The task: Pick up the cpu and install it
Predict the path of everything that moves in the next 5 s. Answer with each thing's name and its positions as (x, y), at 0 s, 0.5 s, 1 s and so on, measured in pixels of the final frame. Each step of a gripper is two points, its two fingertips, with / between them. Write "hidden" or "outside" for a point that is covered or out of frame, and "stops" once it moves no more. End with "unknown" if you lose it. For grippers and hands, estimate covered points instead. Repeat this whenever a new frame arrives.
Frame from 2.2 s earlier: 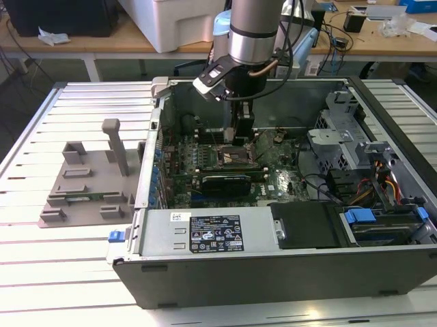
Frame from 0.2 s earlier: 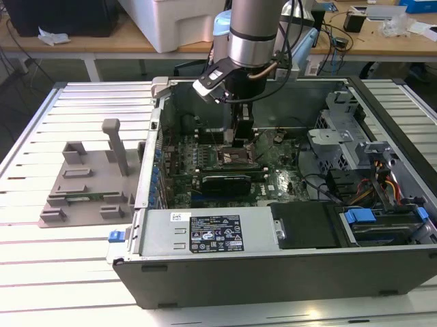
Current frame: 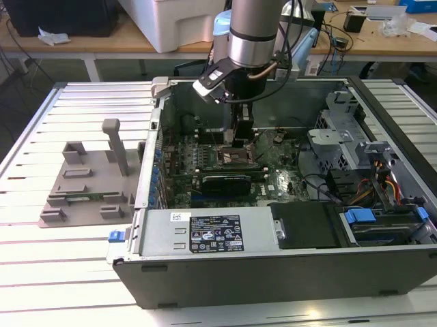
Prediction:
gripper: (237, 145)/(235, 132) (237, 146)/(235, 132) (237, 146)/(235, 133) (237, 147)/(235, 133) (237, 147)/(235, 134) (237, 148)/(235, 134) (237, 148)/(235, 134) (236, 149)/(235, 135) (236, 150)/(235, 136) (238, 152)/(236, 139) (238, 154)/(236, 141)

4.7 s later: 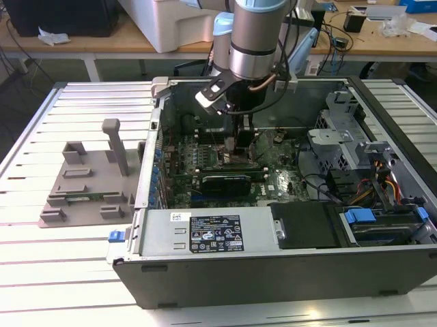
square silver CPU: (234, 143) (234, 145) (234, 147) (234, 150) stops
gripper: (238, 153)/(236, 140) (238, 155)/(236, 142) (237, 157)/(235, 144) (237, 159)/(235, 146) stops

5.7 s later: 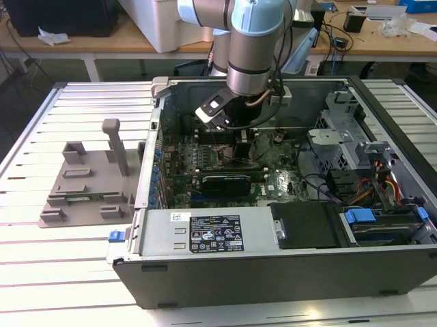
gripper: (236, 163)/(234, 150) (236, 163)/(234, 149) (236, 163)/(234, 148) (236, 161)/(234, 145) (236, 161)/(234, 146) (236, 161)/(234, 145) (236, 161)/(234, 145) (237, 156)/(234, 140) (237, 143)/(235, 134) (237, 128)/(237, 128) (238, 115)/(238, 115)

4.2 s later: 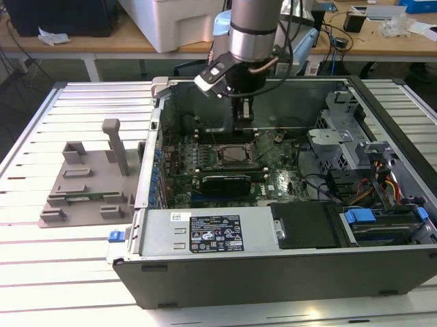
gripper: (237, 136)/(236, 132) (238, 123)/(238, 123) (238, 113)/(238, 113) (238, 113)/(238, 113) (239, 113)/(239, 113) (251, 114)/(251, 113) (267, 115)/(266, 115) (282, 121)/(282, 120) (284, 124)/(284, 124) (283, 128)/(283, 128) (282, 133)/(282, 133)

